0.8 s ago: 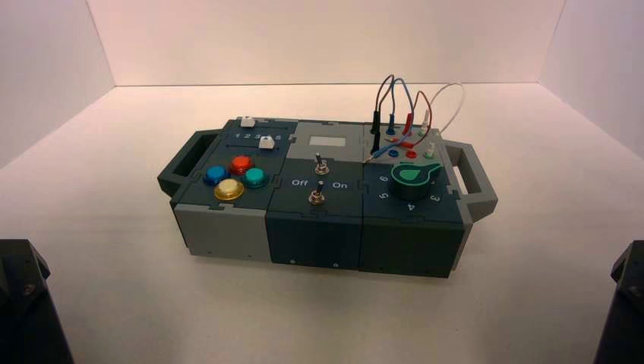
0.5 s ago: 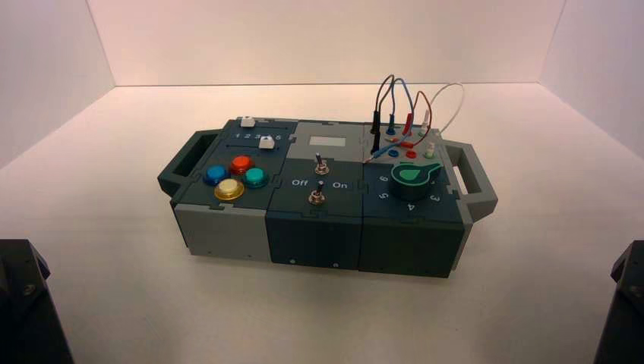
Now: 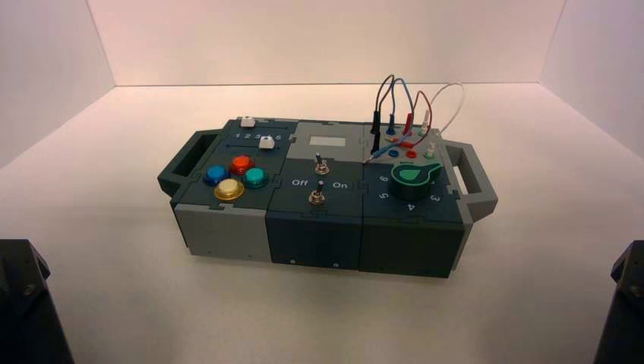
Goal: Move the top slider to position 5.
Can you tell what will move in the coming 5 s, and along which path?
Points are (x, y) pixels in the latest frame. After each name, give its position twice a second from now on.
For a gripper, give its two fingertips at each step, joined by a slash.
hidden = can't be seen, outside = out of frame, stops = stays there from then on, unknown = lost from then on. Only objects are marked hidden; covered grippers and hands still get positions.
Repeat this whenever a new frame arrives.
white slider knob: (248, 122) (248, 122) (248, 122) (248, 122) (249, 122) (251, 122) (253, 122) (260, 122) (264, 122) (270, 122) (276, 123)
robot's left gripper: outside outside (161, 12)/(161, 12) (213, 63)/(213, 63) (237, 105)/(237, 105) (242, 112)/(243, 112) (245, 117)/(245, 117) (253, 115)/(254, 115) (258, 117)/(258, 117) (262, 116)/(263, 116) (272, 118)/(272, 118)
robot's right gripper: outside outside outside (388, 21)/(389, 21) stops

